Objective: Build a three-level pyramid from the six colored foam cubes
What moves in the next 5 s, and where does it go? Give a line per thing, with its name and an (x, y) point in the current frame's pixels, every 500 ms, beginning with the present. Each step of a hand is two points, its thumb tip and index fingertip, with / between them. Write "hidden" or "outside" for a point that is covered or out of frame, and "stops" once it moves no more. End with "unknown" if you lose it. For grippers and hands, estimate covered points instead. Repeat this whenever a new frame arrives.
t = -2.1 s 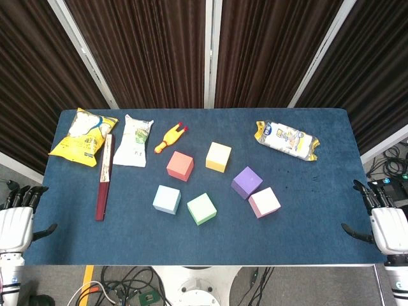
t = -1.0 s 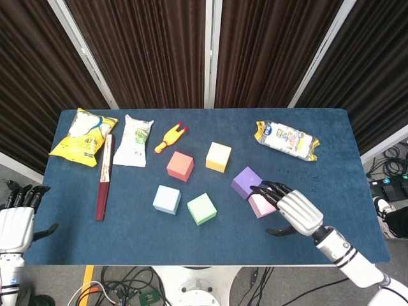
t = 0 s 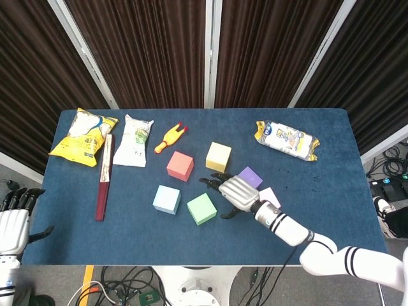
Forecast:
green foam cube: (201, 209) (201, 209) (202, 206) (206, 198) (203, 194) stops
left robot hand: (54, 227)/(45, 190) (53, 226)/(45, 190) (53, 226)/(46, 189) (54, 225)/(46, 189) (54, 226)/(46, 189) (54, 226)/(46, 190) (54, 226)/(47, 190) (55, 225)/(48, 188) (62, 221)/(58, 184) (98, 210)/(105, 174) (135, 212)/(149, 176)
right robot hand: (221, 216)/(200, 180) (207, 218)/(193, 187) (205, 216)/(196, 188) (208, 209)/(203, 181) (204, 205)/(200, 177) (203, 206)/(199, 174) (206, 205)/(201, 170) (216, 199)/(212, 163) (246, 188)/(240, 152) (267, 190)/(260, 153) (279, 190)/(275, 154)

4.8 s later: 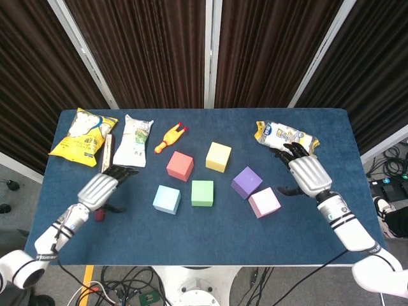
light blue foam cube: (167, 200) (167, 200) (167, 198) (169, 192) (173, 190) (177, 191) (179, 192) stops
left robot hand: (125, 209)/(138, 171) (147, 216)/(162, 182) (159, 210)/(168, 182) (166, 203)/(171, 177) (170, 200)/(174, 175) (174, 202)/(178, 176) (177, 203)/(179, 178) (178, 202)/(180, 177) (178, 204)/(182, 177) stops
right robot hand: (278, 189)/(273, 153) (281, 192)/(276, 156) (284, 191)/(280, 157) (286, 188)/(283, 154) (290, 188)/(287, 153) (292, 190)/(290, 154) (294, 190)/(292, 155) (295, 190)/(293, 155) (295, 191)/(294, 155) stops

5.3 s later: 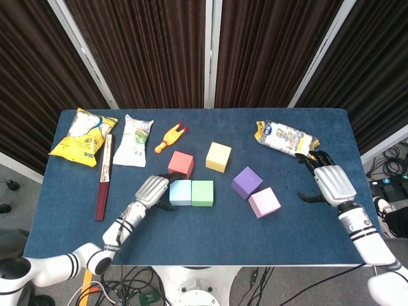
pink foam cube: (264, 203) (264, 203) (264, 203) (264, 203) (265, 202) (258, 201) (242, 201) (244, 195) (261, 184) (258, 182) (240, 186)
purple foam cube: (247, 182) (247, 182) (247, 182) (247, 182) (247, 182) (247, 182) (247, 182) (250, 179) (259, 173) (264, 170) (264, 170)
left robot hand: (178, 208)/(185, 177) (158, 212)/(167, 175) (106, 198)/(105, 157) (103, 200)/(103, 158) (103, 200)/(101, 158) (101, 200)/(97, 157) (97, 201)/(94, 158) (96, 202)/(93, 158) stops
right robot hand: (298, 194)/(297, 157) (297, 198)/(297, 163) (284, 214)/(275, 177) (273, 215)/(265, 178) (268, 214)/(262, 185) (263, 214)/(256, 188) (248, 212)/(240, 186) (250, 205)/(243, 181) (269, 195)/(264, 170) (266, 192)/(260, 167) (248, 194)/(241, 171)

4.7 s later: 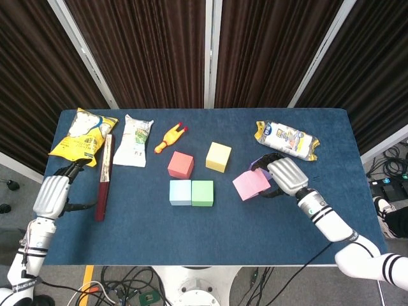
pink foam cube: (251, 184) (233, 187) (228, 189) (231, 190) (232, 191) (232, 191) (230, 189) (230, 193) (229, 195) (224, 194) (223, 194)
right robot hand: (259, 193)/(252, 169) (240, 195)/(233, 172) (234, 198)/(228, 171) (233, 200)/(223, 168) (239, 205)/(229, 170) (239, 206)/(231, 169) (231, 199)/(226, 167) (234, 205)/(222, 173) (234, 206)/(217, 176) (230, 205)/(212, 176) (228, 204)/(209, 175)

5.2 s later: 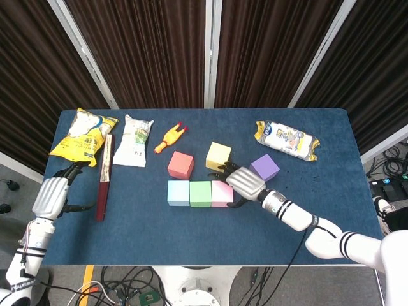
purple foam cube: (264, 170) (264, 170) (264, 170) (264, 170) (264, 170) (263, 170) (263, 170) (263, 170) (263, 167) (252, 167) (234, 176)
right robot hand: (228, 204)/(208, 175) (226, 205)/(207, 175) (225, 203)/(206, 174) (227, 204)/(207, 174) (240, 200)/(223, 167) (267, 185)/(258, 149) (271, 184)/(258, 151) (271, 183)/(257, 154) (268, 178)/(258, 153) (259, 180)/(250, 153) (239, 186)/(232, 160)

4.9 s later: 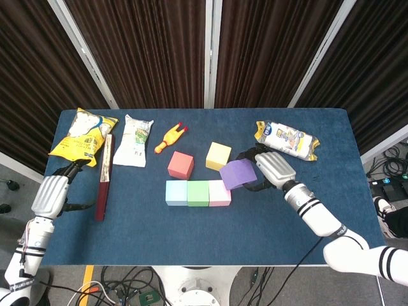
purple foam cube: (238, 174) (218, 183) (214, 185) (213, 186) (211, 188) (207, 190) (207, 190) (207, 190) (208, 187) stops
right robot hand: (244, 185)/(237, 159) (223, 192)/(215, 167) (218, 194)/(211, 169) (217, 195)/(210, 170) (217, 198)/(208, 169) (218, 203)/(205, 165) (222, 201)/(207, 171) (218, 200)/(208, 171) (218, 197)/(210, 169) (217, 198)/(211, 171) (219, 199)/(213, 171)

